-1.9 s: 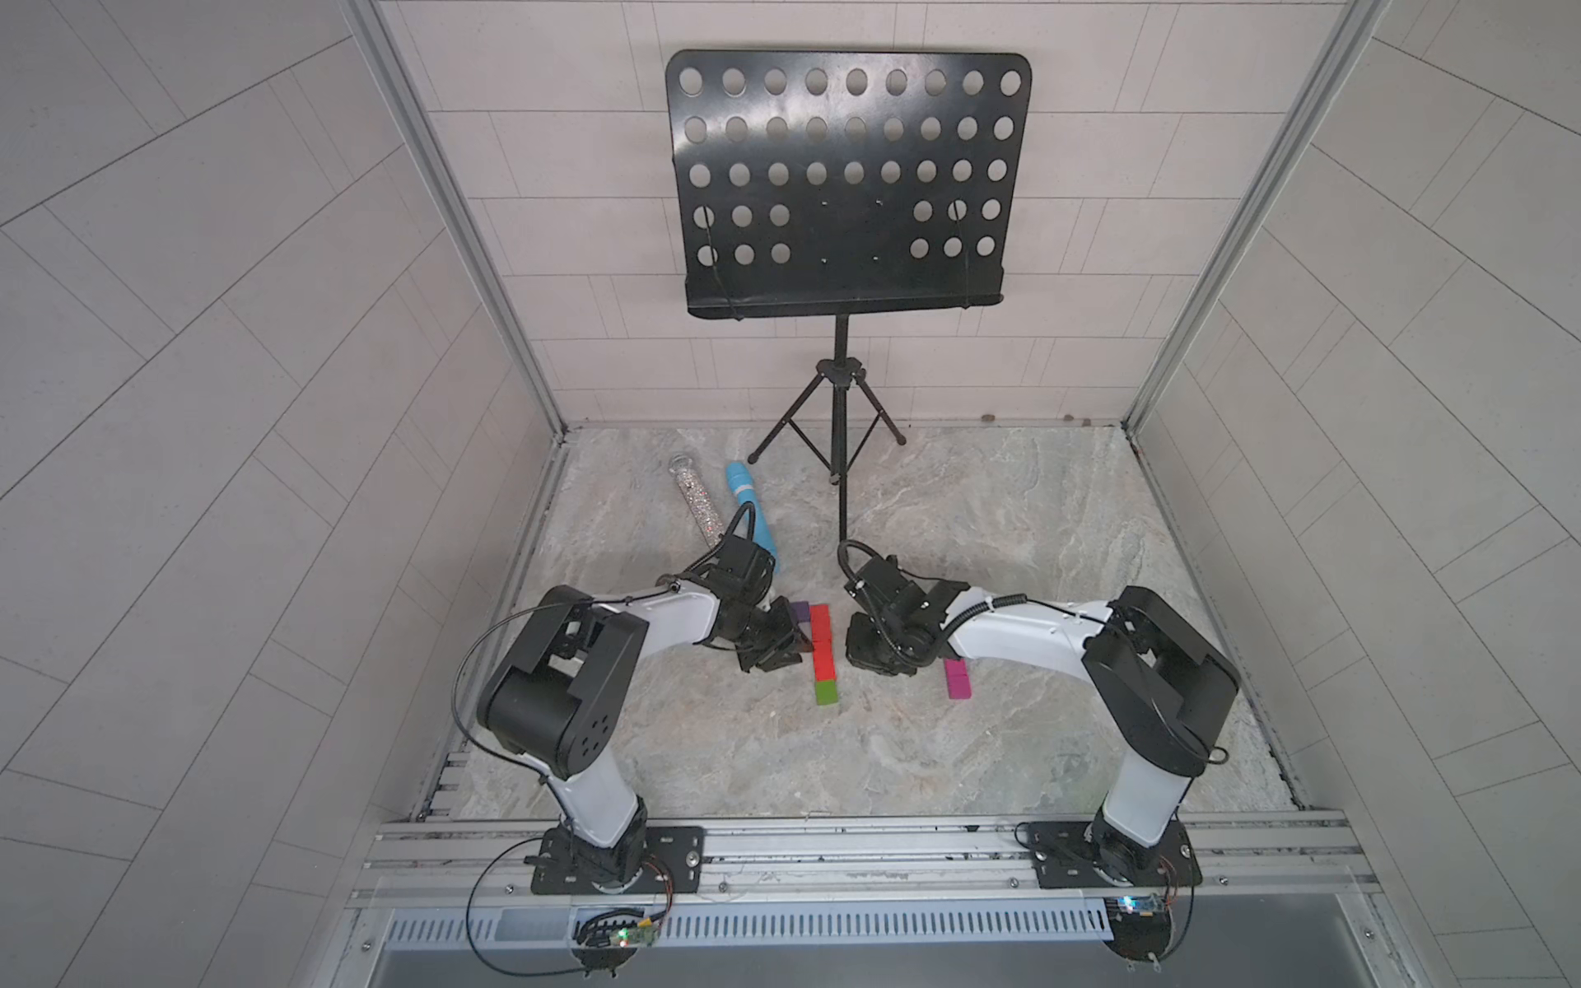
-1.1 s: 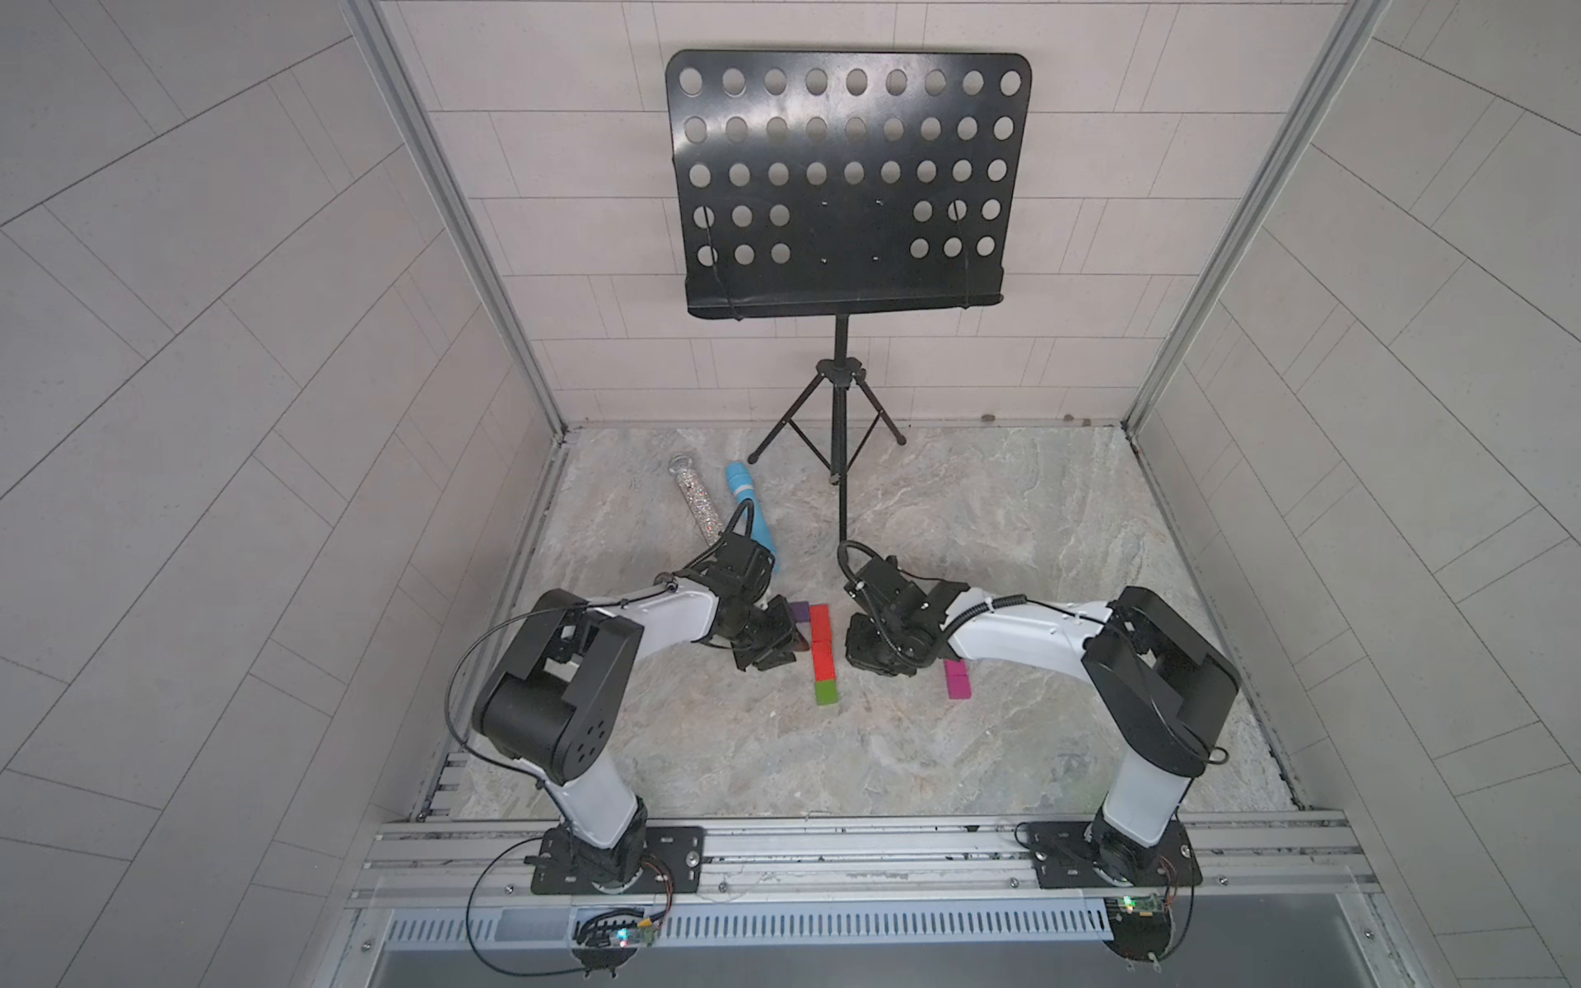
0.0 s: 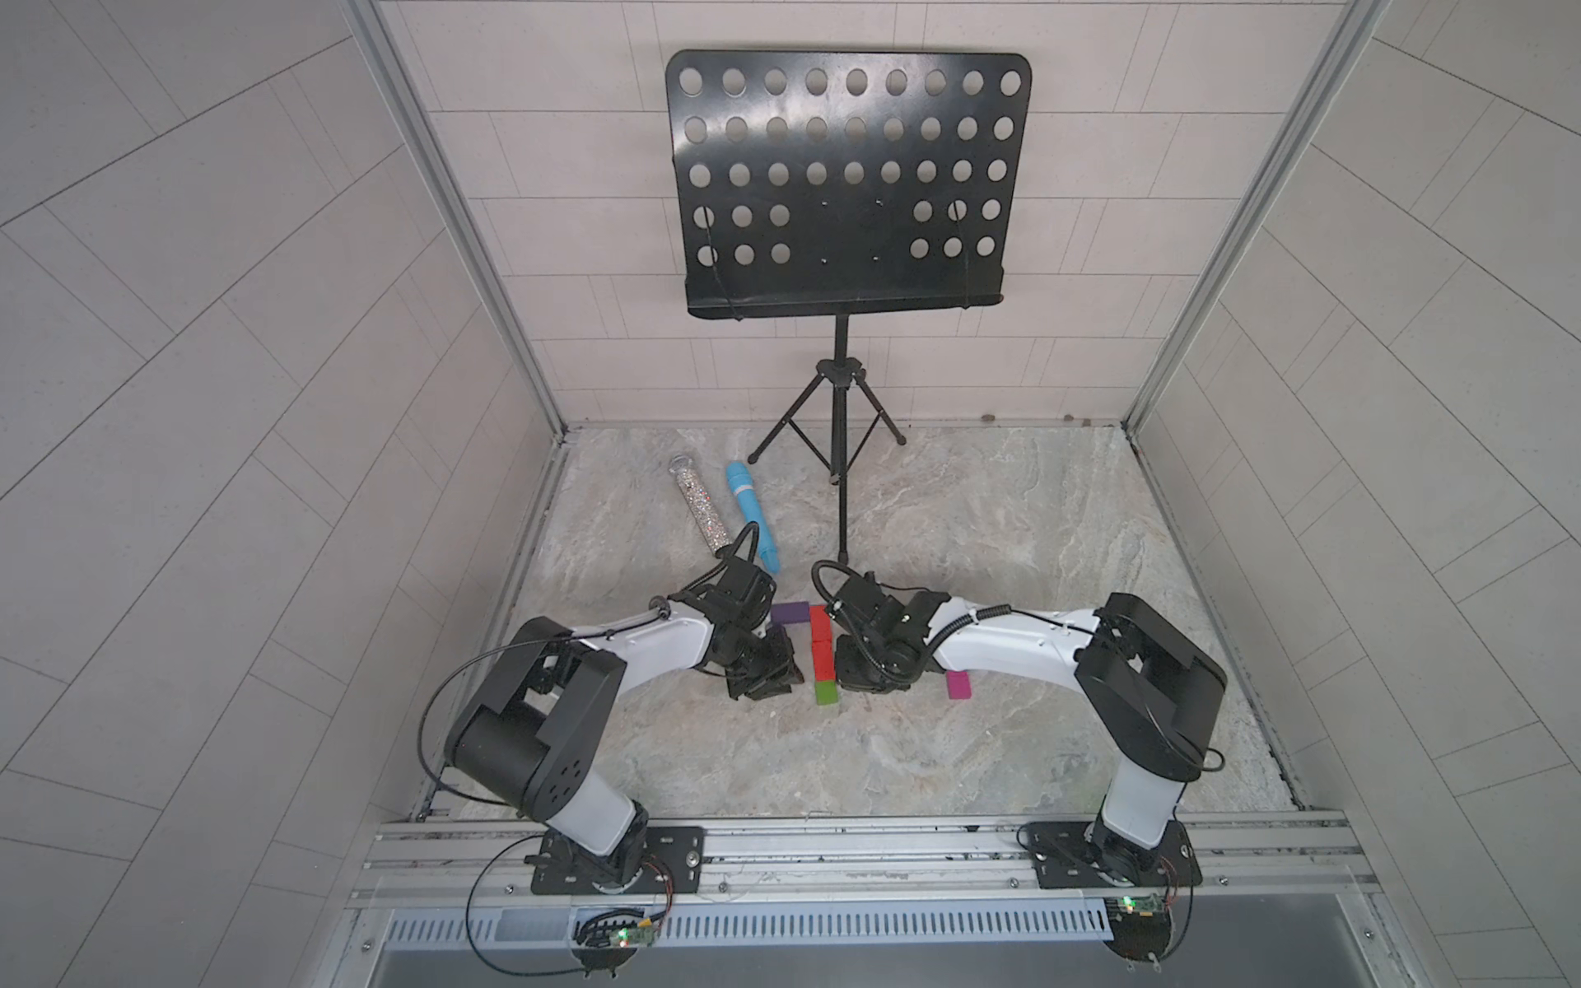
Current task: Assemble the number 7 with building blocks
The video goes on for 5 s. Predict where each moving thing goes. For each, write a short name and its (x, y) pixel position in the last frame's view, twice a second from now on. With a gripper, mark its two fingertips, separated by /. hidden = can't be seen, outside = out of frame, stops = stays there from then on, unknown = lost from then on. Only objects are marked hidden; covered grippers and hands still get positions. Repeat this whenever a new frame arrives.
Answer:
left gripper: (790, 692)/(803, 679) (799, 692)/(811, 679) (804, 694)/(815, 679) (797, 694)/(809, 681) (790, 691)/(805, 677) (770, 678)/(800, 659) (744, 682)/(783, 655) (708, 698)/(756, 661) stops
right gripper: (837, 667)/(842, 687) (833, 667)/(838, 687) (831, 667)/(837, 687) (830, 667)/(837, 687) (832, 663)/(838, 683) (840, 651)/(842, 674) (840, 672)/(842, 697) (807, 684)/(812, 705) stops

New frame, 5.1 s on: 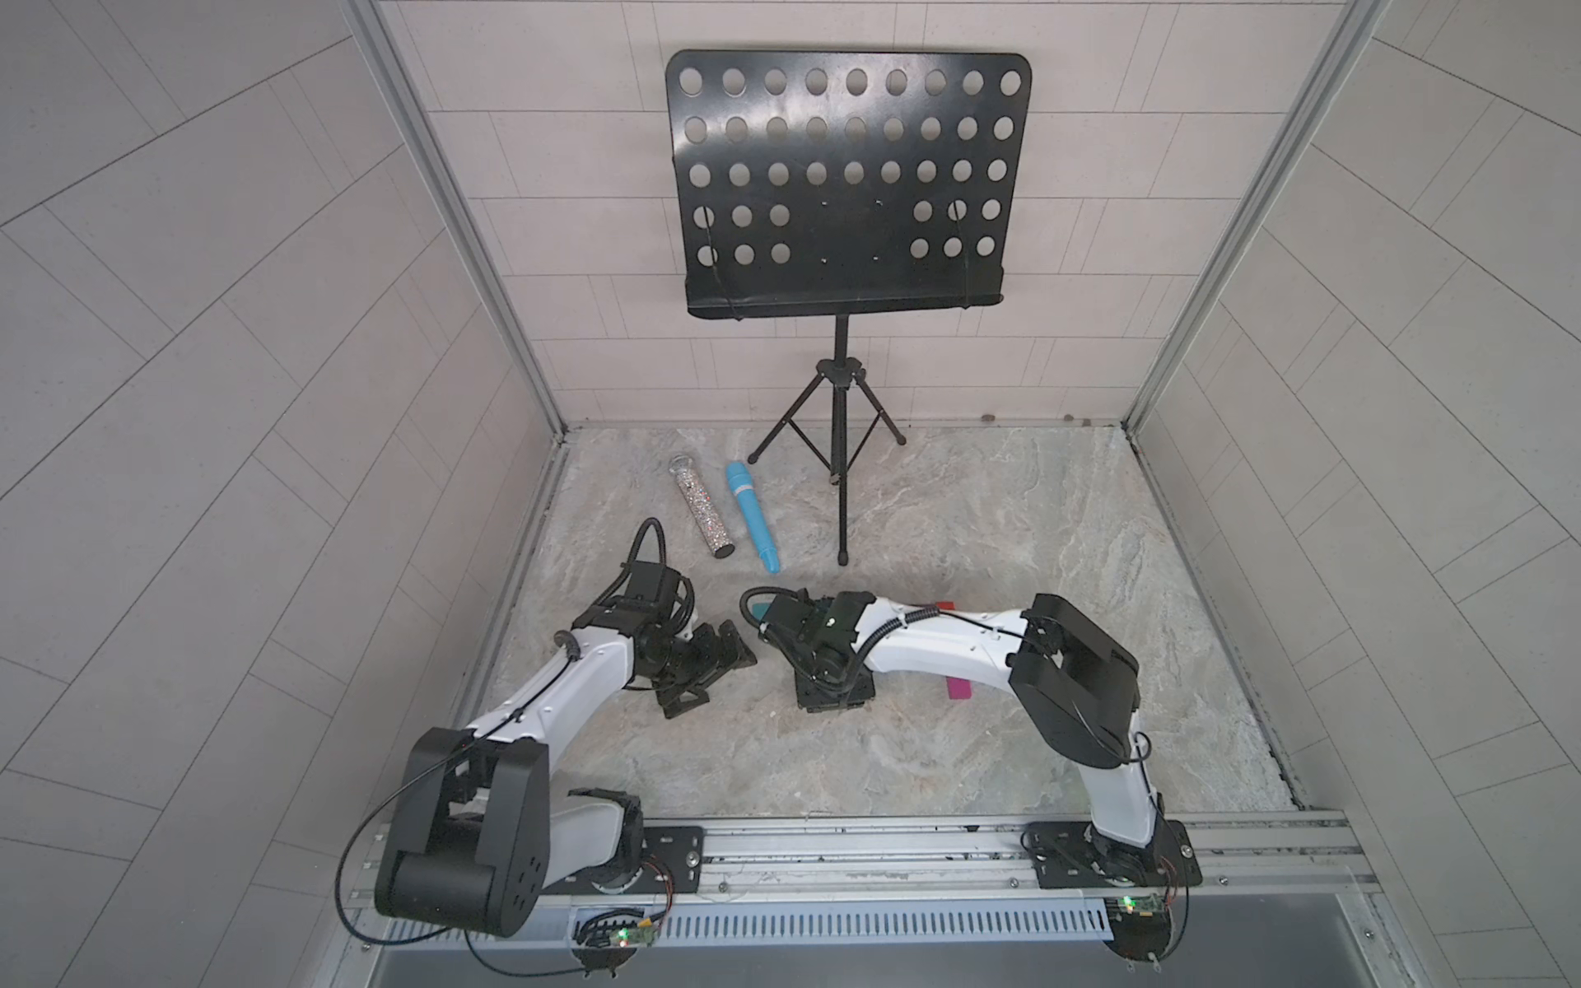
right gripper: (800, 689)/(808, 709) (799, 689)/(806, 709) (798, 689)/(805, 709) (798, 689)/(805, 709) (796, 687)/(801, 708) (793, 685)/(796, 707) (814, 645)/(818, 674) (830, 625)/(833, 655) (830, 649)/(828, 668) (829, 660)/(826, 677) (832, 667)/(827, 684)

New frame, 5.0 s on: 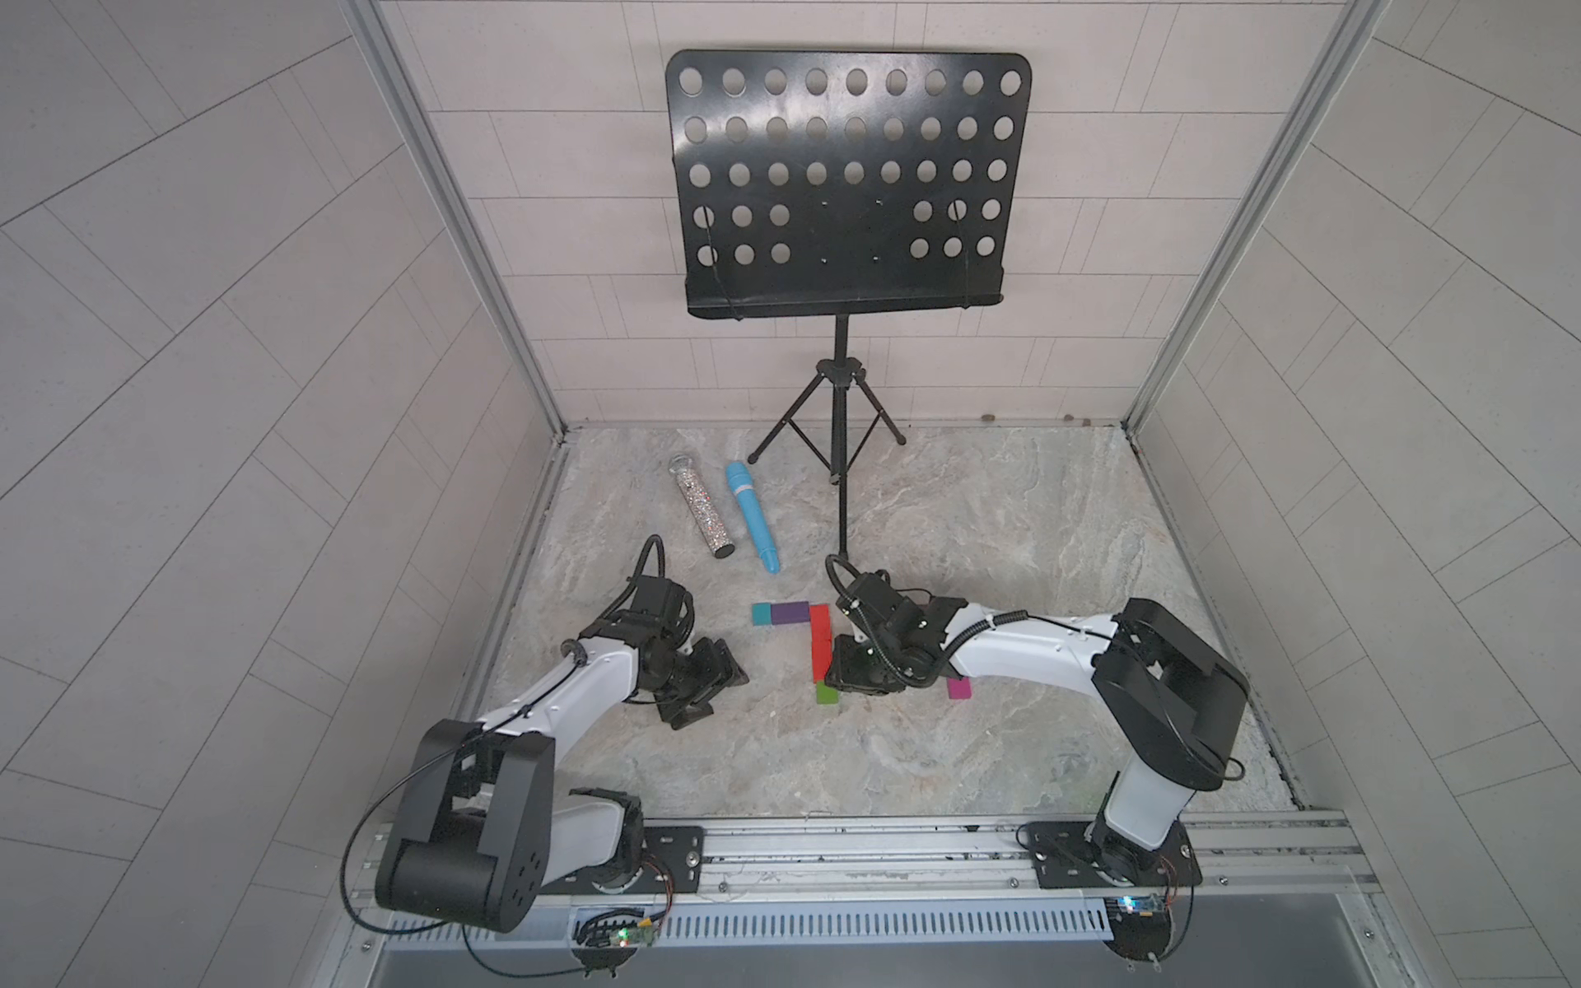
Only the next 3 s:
left gripper: (711, 711)/(746, 679) (711, 711)/(748, 679) (708, 695)/(744, 667) (701, 665)/(735, 645) (690, 633)/(721, 620) (669, 597)/(700, 589) (649, 561)/(678, 558)
right gripper: (833, 667)/(827, 684) (829, 669)/(824, 686) (831, 649)/(831, 669) (838, 611)/(847, 637) (868, 583)/(885, 609) (947, 574)/(968, 590) (1025, 566)/(1052, 572)

